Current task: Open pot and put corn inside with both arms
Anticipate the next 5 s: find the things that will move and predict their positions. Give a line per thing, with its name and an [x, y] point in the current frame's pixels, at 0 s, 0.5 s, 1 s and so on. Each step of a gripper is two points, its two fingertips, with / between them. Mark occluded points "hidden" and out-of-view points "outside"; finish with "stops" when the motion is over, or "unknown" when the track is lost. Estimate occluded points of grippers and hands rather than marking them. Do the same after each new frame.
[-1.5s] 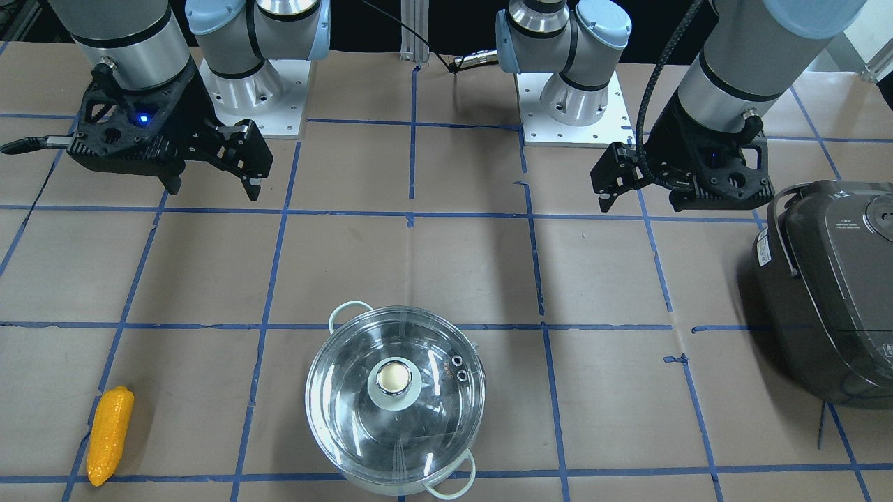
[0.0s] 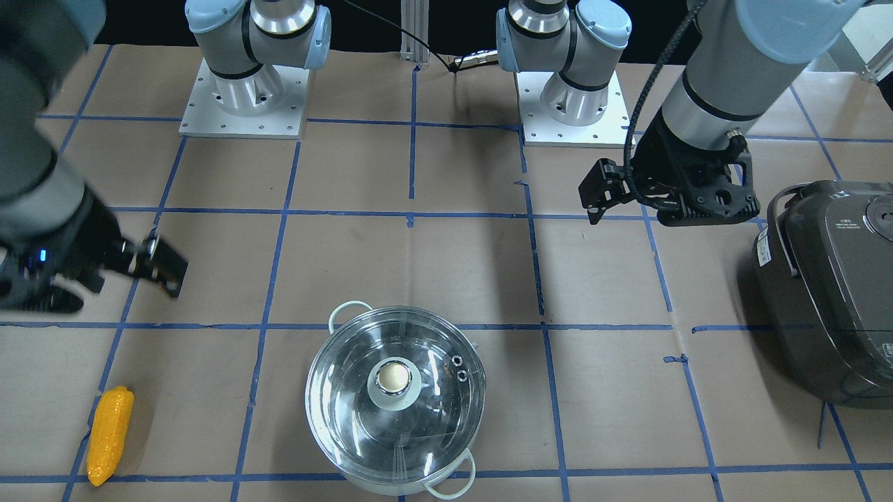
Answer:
yellow corn cob: [110, 435] [110, 435] [104, 434] [86, 423] [108, 380] [148, 327] [286, 373] [367, 404] [372, 408] [376, 413] [378, 416]
glass pot lid: [395, 395] [395, 395] [395, 395] [395, 395] [402, 387] [412, 376] [557, 375] [640, 378] [637, 386] [634, 393] [631, 398]
robot's left gripper: [648, 224]/[582, 226] [541, 315]/[470, 316] [451, 366]/[381, 366] [420, 375]/[353, 376] [410, 375]/[354, 377] [420, 360]/[382, 361] [580, 344]/[541, 346] [687, 362]/[653, 365] [672, 378]/[643, 381] [654, 383]/[627, 385] [662, 386]/[619, 391]
robot's right gripper: [162, 337]/[93, 334] [131, 414]/[73, 414] [127, 422]/[90, 422] [106, 411]/[80, 411] [96, 340]/[65, 340] [177, 310]/[145, 312] [307, 348]/[277, 351] [404, 391]/[376, 395] [402, 391]/[374, 396] [409, 386]/[348, 396] [331, 330]/[254, 335]

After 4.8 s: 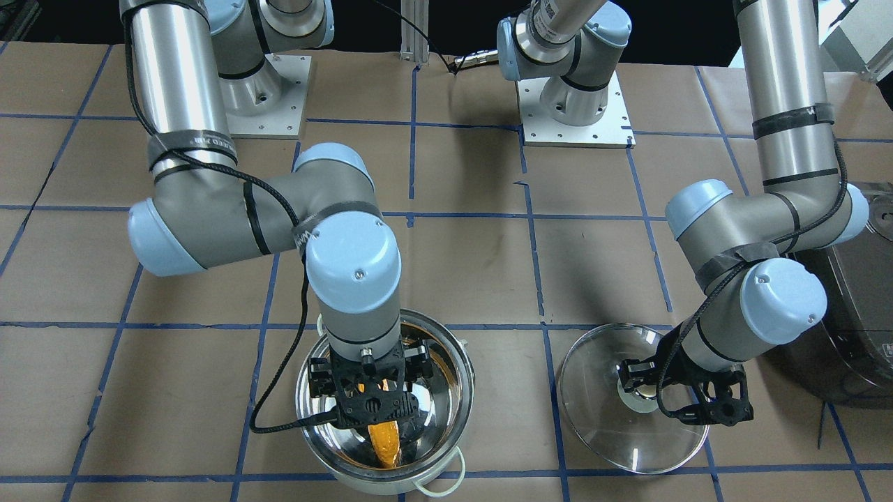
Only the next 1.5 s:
robot's left gripper: [651, 385]/[623, 388] [675, 370]/[623, 375] [685, 280]/[623, 284] [677, 238]/[608, 238]
robot's right gripper: [385, 363]/[315, 372] [261, 284]/[182, 283] [239, 233]/[166, 228] [238, 224]/[162, 219]

